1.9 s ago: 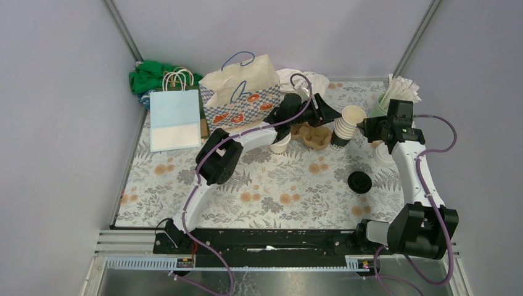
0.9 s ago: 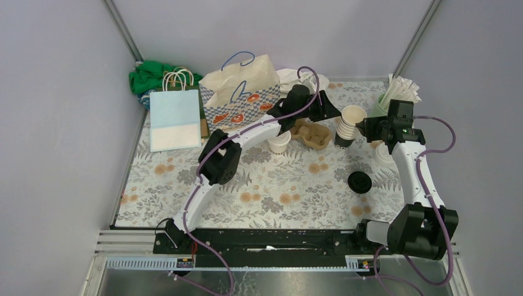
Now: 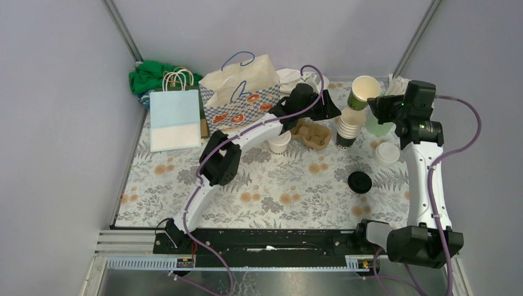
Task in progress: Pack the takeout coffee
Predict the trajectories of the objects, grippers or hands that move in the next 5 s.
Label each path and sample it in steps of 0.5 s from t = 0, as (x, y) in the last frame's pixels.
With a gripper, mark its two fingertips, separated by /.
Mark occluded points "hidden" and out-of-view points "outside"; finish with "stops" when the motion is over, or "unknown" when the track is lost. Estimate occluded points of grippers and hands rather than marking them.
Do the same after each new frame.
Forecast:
green paper cup: (363, 92) (365, 99) (325, 147) (304, 172) (302, 176) stops
robot's left gripper: (331, 114)/(340, 112) (327, 109)/(341, 108) (293, 100)/(311, 105) (256, 132)/(276, 139) (255, 143)/(274, 150) (252, 145)/(271, 152) (250, 154)/(268, 162) stops
robot's right gripper: (370, 100)/(370, 100) (373, 107)/(373, 107) (339, 148)/(339, 148) (315, 175)/(315, 175) (310, 174)/(316, 177) (329, 165)/(351, 177) (349, 171)/(364, 179) (350, 175)/(360, 179) (350, 178)/(359, 181) (348, 180)/(350, 180) (346, 176)/(347, 177)

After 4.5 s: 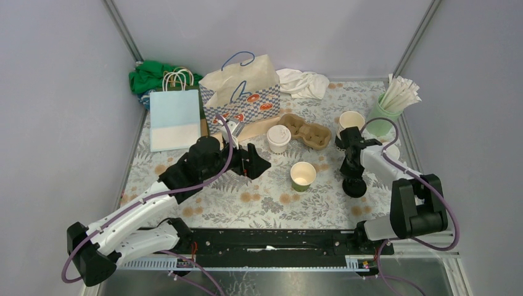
black cup lid: (354, 186) (352, 185) (335, 168) (313, 172) (303, 173) stops
robot's left gripper: (253, 155)/(270, 163) (253, 155)/(271, 164) (257, 158)/(275, 165) (261, 158)/(278, 164) (260, 158)/(278, 162) (261, 159)/(278, 163) (268, 162)/(281, 164) (281, 167)/(288, 168) (284, 170)/(289, 170) stops
robot's right gripper: (348, 179)/(350, 180) (346, 176)/(347, 176) (330, 160)/(330, 160) (304, 167)/(304, 167) (294, 167)/(295, 167) (291, 167)/(297, 167) (300, 160)/(308, 160) (308, 163)/(319, 165) (304, 164)/(314, 165) stops

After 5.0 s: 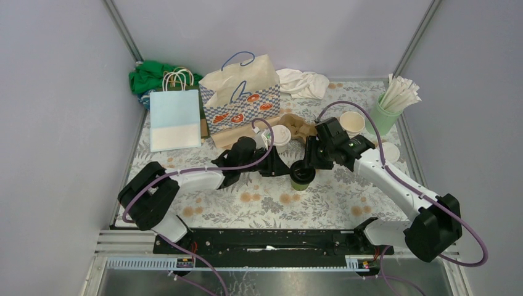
robot's left gripper: (287, 171)/(291, 171) (289, 169)/(293, 169) (289, 169)/(292, 169) (288, 169)/(291, 169) (289, 166)/(292, 166) (289, 165)/(292, 165) (289, 163)/(292, 163) (289, 163)/(291, 163) (290, 163)/(292, 163) (290, 161)/(291, 161) (291, 159)/(291, 159)
robot's right gripper: (302, 165)/(313, 166) (301, 164)/(312, 166) (300, 160)/(313, 163) (307, 160)/(315, 161) (317, 161)/(321, 162) (316, 164)/(319, 165) stops

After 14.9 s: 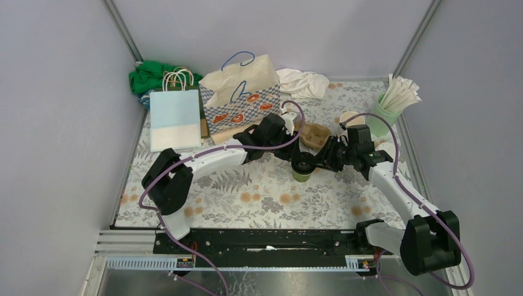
robot's left gripper: (296, 155)/(302, 157) (296, 155)/(302, 158) (293, 155)/(309, 163) (292, 149)/(306, 166) (298, 150)/(307, 169) stops

